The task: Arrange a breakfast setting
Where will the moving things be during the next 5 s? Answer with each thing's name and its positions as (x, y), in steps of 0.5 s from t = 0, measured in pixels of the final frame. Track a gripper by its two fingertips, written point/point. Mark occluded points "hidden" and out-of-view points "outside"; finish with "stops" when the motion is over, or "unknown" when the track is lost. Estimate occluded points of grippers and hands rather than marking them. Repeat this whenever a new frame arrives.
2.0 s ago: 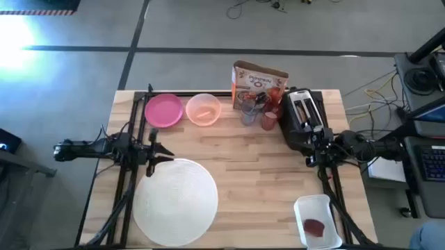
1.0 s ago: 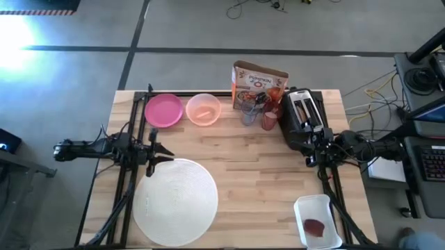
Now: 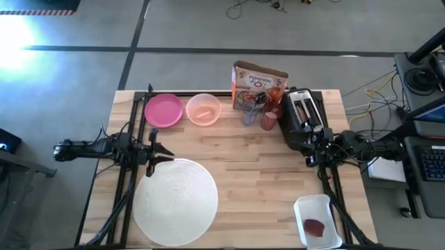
robot's left gripper: (175, 156)/(174, 159) (175, 156)/(174, 159) (175, 156)/(174, 159) (175, 156)/(174, 159) (175, 156)/(174, 159) (175, 156)/(174, 159) (175, 156)/(174, 159) (169, 149)/(169, 152) (159, 146)/(159, 150) stops

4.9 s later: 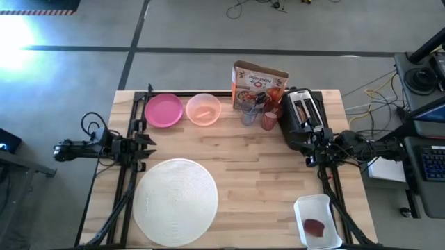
white round placemat: (175, 202) (175, 202) (175, 202) (175, 202) (175, 202) (175, 202) (175, 202) (186, 197) (207, 183) (217, 171) (223, 166)
robot's left gripper: (158, 146)/(157, 150) (167, 133)/(167, 137) (187, 141)/(187, 144) (194, 165)/(195, 168) (193, 182)/(193, 185) (181, 193)/(181, 196) (175, 198)/(176, 200) (186, 191)/(186, 193) (207, 177)/(207, 180) (222, 162)/(223, 164) (229, 161)/(229, 163)

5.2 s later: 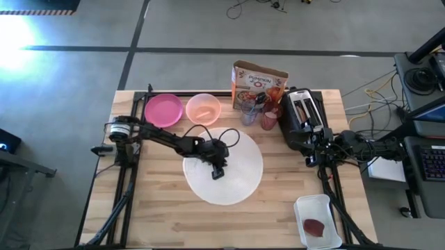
robot's left gripper: (226, 163)/(226, 166) (226, 166)/(226, 169) (226, 166)/(226, 169) (220, 168)/(221, 170) (227, 167)/(227, 169) (226, 162)/(226, 165) (218, 154)/(219, 157) (207, 140)/(209, 146) (208, 119)/(211, 125) (206, 121)/(208, 127) (207, 125)/(207, 127)

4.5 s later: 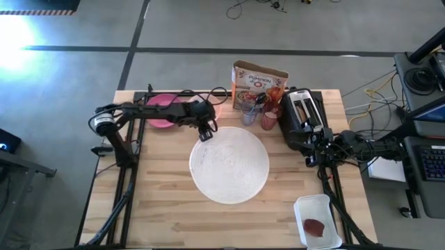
translucent peach bowl: (204, 110) (205, 112) (205, 114) (211, 119) (225, 135) (239, 151) (245, 156) (249, 159) stops
robot's left gripper: (206, 121)/(208, 127) (207, 125)/(207, 127) (209, 129)/(209, 129) (216, 137)/(216, 137) (227, 156)/(227, 156) (240, 175)/(240, 175) (244, 179)/(244, 179) (248, 179)/(248, 179) (248, 177)/(248, 178) (246, 172)/(246, 176) (217, 154)/(217, 159)

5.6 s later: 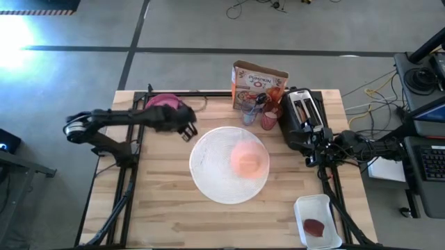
pink plate: (164, 110) (164, 110) (164, 110) (165, 110) (169, 112) (181, 122) (193, 142) (205, 163) (206, 165) stops
robot's left gripper: (181, 121)/(184, 124) (178, 119)/(180, 121) (175, 120)/(178, 122) (178, 120)/(181, 122) (180, 122)/(180, 122) (196, 133)/(196, 133) (211, 164)/(211, 164) (208, 182)/(208, 182) (209, 185)/(209, 186) (210, 185)/(211, 187) (217, 170)/(218, 174)

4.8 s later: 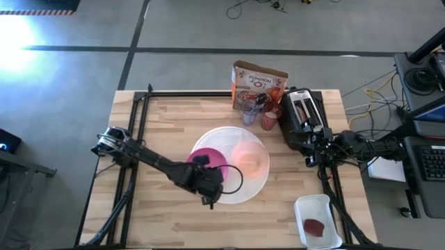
clear bluish cup: (249, 113) (249, 113) (249, 113) (249, 113) (249, 113) (249, 113) (249, 113) (249, 113) (249, 113) (246, 112) (241, 108)
robot's left gripper: (214, 175)/(215, 180) (222, 164)/(222, 168) (220, 156)/(220, 160) (232, 146)/(232, 150) (244, 119)/(244, 124) (242, 109)/(242, 114) (247, 110)/(246, 115) (246, 111)/(245, 115) (245, 110)/(244, 114) (245, 111)/(244, 114) (243, 114)/(243, 114)

